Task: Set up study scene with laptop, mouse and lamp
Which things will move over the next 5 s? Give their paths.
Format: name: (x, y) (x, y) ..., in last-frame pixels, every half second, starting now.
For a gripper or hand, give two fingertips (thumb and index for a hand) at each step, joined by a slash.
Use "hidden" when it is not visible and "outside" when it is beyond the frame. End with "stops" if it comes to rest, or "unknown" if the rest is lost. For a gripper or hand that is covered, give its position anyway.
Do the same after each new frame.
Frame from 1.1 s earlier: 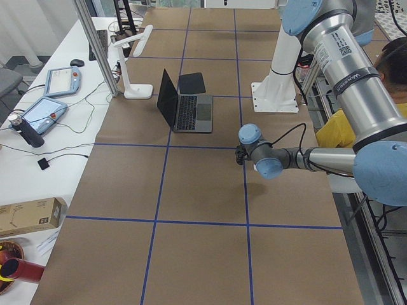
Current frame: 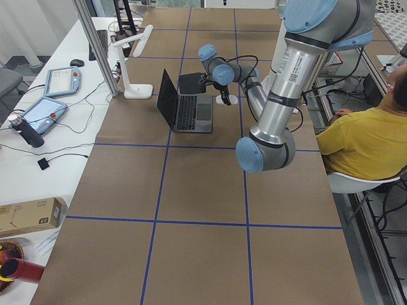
white computer mouse: (227, 100) (216, 83) (207, 80) (198, 79) (193, 80) (192, 83) stops
human hand: (336, 115)/(331, 121) (336, 116)/(330, 122) (336, 115)/(330, 122) (336, 115)/(330, 122) (336, 115)/(330, 122) (336, 116)/(330, 123) (333, 117)/(326, 122) (328, 118)/(321, 122) stops
robot's left gripper: (230, 106)/(229, 99) (216, 87)/(215, 80) (201, 82)/(200, 76) (197, 83)/(196, 77) (195, 86)/(194, 78) (196, 83)/(196, 74) (201, 87)/(201, 76) (202, 102)/(204, 90) (194, 132)/(201, 119) (190, 168)/(200, 153) (204, 213)/(214, 193)

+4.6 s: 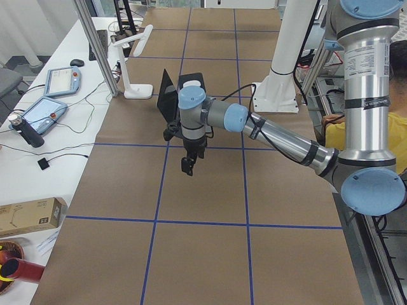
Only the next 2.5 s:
robot's left gripper: (190, 174)/(201, 158) (206, 217)/(215, 196) (208, 222)/(214, 200) (205, 214)/(211, 191) stops

